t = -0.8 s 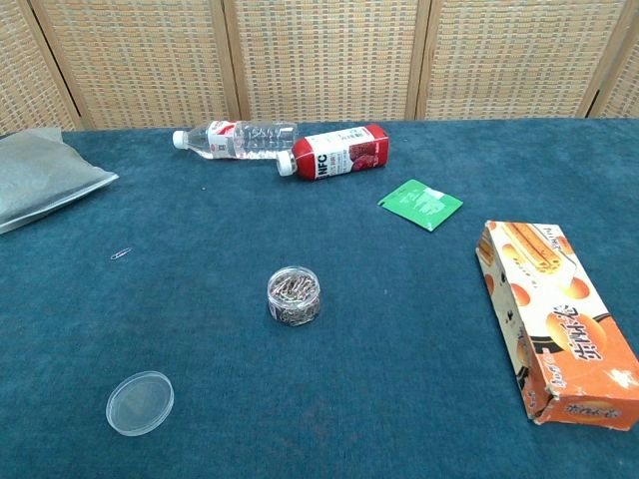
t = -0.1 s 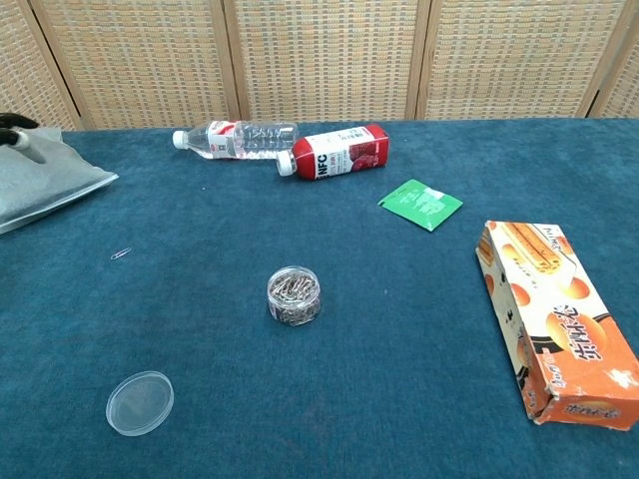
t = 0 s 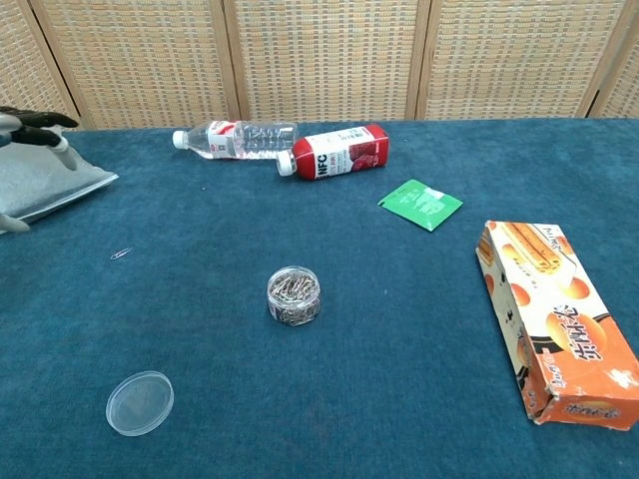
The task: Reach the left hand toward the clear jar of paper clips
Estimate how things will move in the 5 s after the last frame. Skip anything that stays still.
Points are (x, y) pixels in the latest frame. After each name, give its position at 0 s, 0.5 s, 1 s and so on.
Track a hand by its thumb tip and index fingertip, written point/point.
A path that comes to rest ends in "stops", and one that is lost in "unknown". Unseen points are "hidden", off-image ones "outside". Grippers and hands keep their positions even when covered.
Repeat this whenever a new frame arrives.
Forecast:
silver paper clip: (121, 253) (121, 253) (121, 253) (121, 253) (121, 253) (116, 255) (107, 257) (106, 255) (107, 254) (135, 231) (223, 239)
left robot hand: (28, 229)/(75, 168) (65, 247)/(99, 204) (97, 262)/(121, 234) (108, 263)/(131, 238) (110, 264)/(130, 245) (111, 265)/(124, 250) (112, 265)/(115, 254) (111, 262)/(109, 254) (111, 259)/(106, 253) (138, 236)/(133, 229) (226, 243)/(220, 236)

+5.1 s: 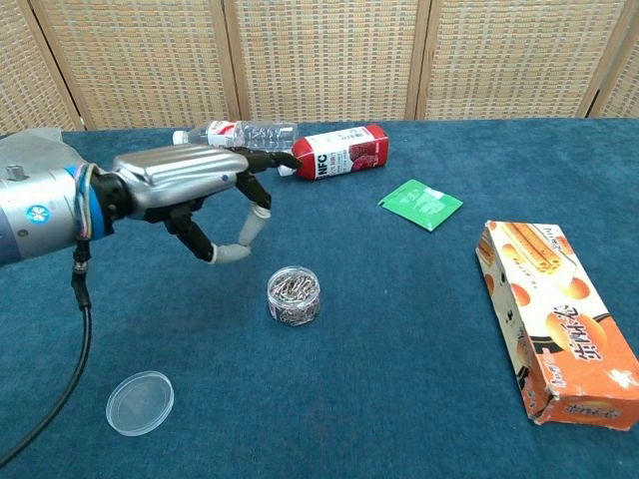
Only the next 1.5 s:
silver paper clip: (246, 246) (276, 266) hidden hidden
left robot hand: (249, 250)/(243, 243) (279, 271)/(273, 263) (286, 294)/(325, 234) (251, 246)/(305, 146)

